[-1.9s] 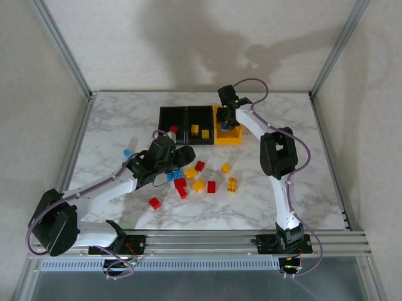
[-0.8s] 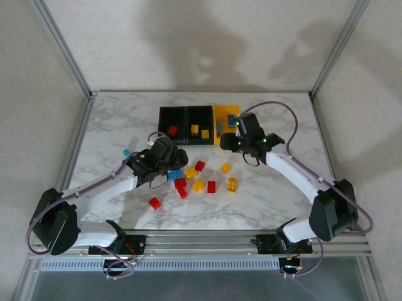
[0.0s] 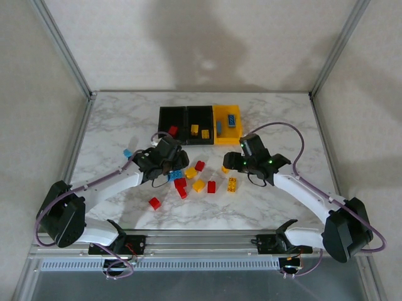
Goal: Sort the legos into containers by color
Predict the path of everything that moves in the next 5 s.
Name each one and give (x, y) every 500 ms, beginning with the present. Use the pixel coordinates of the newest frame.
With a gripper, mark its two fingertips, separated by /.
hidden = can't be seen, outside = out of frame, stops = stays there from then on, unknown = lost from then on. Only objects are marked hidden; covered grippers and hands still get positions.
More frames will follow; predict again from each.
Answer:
long yellow brick: (232, 184) (232, 184) (232, 184) (232, 184) hidden hidden hidden hidden (202, 127) stops
robot's left gripper: (169, 164)/(184, 159) (174, 167)/(189, 162) (177, 168)/(192, 164) (177, 168)/(192, 164) (175, 165)/(190, 161) (167, 154)/(181, 148) (164, 155)/(178, 149) stops
robot's right gripper: (227, 161)/(240, 164) (228, 167)/(241, 170) (225, 179)/(239, 182) (227, 183)/(234, 185) (226, 171)/(232, 172) (208, 139)/(214, 140) (200, 122)/(206, 123) (199, 121)/(204, 122) stops

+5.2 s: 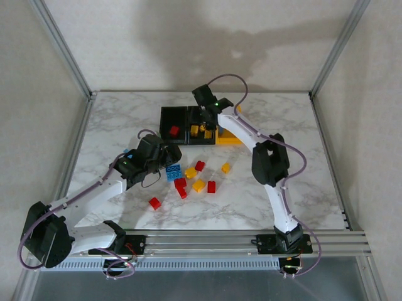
robot's left gripper: (163, 158)/(177, 151) (165, 158)/(179, 152) (169, 161)/(183, 156) (168, 165)/(183, 159) (164, 172)/(180, 166) (165, 171)/(182, 166) (166, 168)/(181, 165) (165, 166)/(178, 164) (175, 150)/(189, 147) (209, 132)/(222, 130) (226, 126)/(238, 124)
robot's right gripper: (195, 118)/(205, 119) (213, 138)/(225, 140) (224, 159)/(236, 161) (225, 167)/(238, 170) (227, 168)/(240, 172) (227, 169)/(241, 173) (227, 172)/(240, 176) (227, 171)/(240, 176) (231, 166)/(244, 170) (242, 164)/(254, 170) (246, 168)/(258, 175)

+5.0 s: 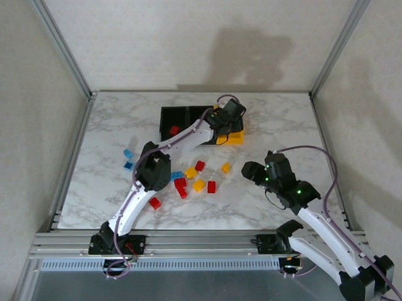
robot's left gripper: (226, 126)/(238, 124) (225, 128)/(238, 127) (225, 129)/(239, 127) (225, 129)/(240, 127) (225, 125)/(241, 124) (178, 156)/(193, 154) (164, 171)/(180, 168) (165, 176)/(182, 173) (167, 175)/(180, 174) (173, 161)/(186, 159) (197, 146)/(210, 145)
robot's right gripper: (246, 168)/(258, 174) (250, 171)/(263, 178) (252, 172)/(264, 179) (252, 172)/(264, 179) (249, 168)/(262, 174) (230, 167)/(242, 170) (218, 170)/(230, 172) (220, 169)/(232, 171) (220, 169)/(233, 171) (222, 168)/(234, 170) (237, 159)/(249, 164)

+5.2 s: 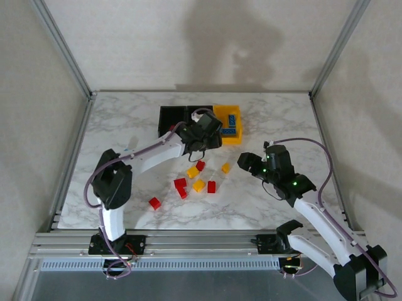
robot's left gripper: (204, 141)/(217, 140) (225, 124)/(237, 123) (223, 124)/(235, 123) (223, 124)/(236, 122) (223, 124)/(237, 122) (221, 122)/(236, 121) (175, 159)/(191, 158) (164, 167)/(180, 164) (165, 167)/(181, 163) (165, 167)/(180, 164) (163, 166)/(178, 161)
robot's right gripper: (240, 159)/(252, 164) (243, 159)/(254, 165) (247, 160)/(258, 167) (250, 162)/(261, 169) (250, 162)/(261, 169) (247, 160)/(259, 166) (228, 167)/(241, 170) (224, 164)/(237, 168) (219, 163)/(230, 166) (217, 158)/(223, 159) (199, 126)/(205, 127)

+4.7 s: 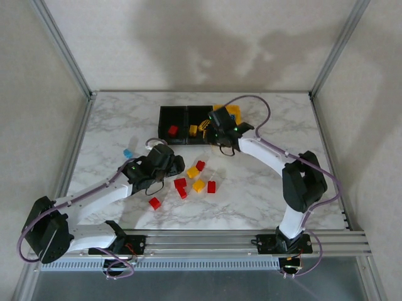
robot's left gripper: (164, 166)/(179, 162) (161, 166)/(176, 162) (159, 166)/(174, 161) (158, 168)/(173, 162) (146, 181)/(162, 174) (147, 201)/(164, 192) (148, 205)/(158, 200) (153, 186)/(159, 182) (157, 145)/(163, 141) (167, 123)/(174, 119) (172, 120)/(178, 117)
robot's right gripper: (209, 138)/(214, 139) (197, 123)/(202, 124) (196, 115)/(202, 117) (194, 114)/(204, 117) (196, 136)/(208, 137) (205, 167)/(217, 166) (205, 166)/(217, 165) (206, 167)/(217, 166) (203, 164)/(213, 164) (205, 164)/(216, 164) (207, 164)/(219, 165)

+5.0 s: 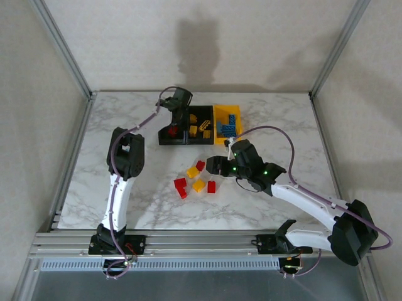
robot's left gripper: (172, 120)/(178, 117) (169, 120)/(179, 116) (159, 123)/(173, 117) (118, 158)/(133, 148) (120, 159)/(132, 151) (123, 155)/(126, 152) (143, 137)/(147, 134) (195, 131)/(200, 129) (222, 132)/(227, 131) (223, 130)/(234, 129) (220, 128)/(232, 126)
robot's right gripper: (207, 164)/(219, 165) (208, 164)/(220, 165) (209, 163)/(221, 164) (186, 173)/(200, 169) (184, 173)/(198, 169) (185, 174)/(199, 170) (200, 158)/(214, 157) (231, 154)/(245, 158) (239, 159)/(253, 164) stops

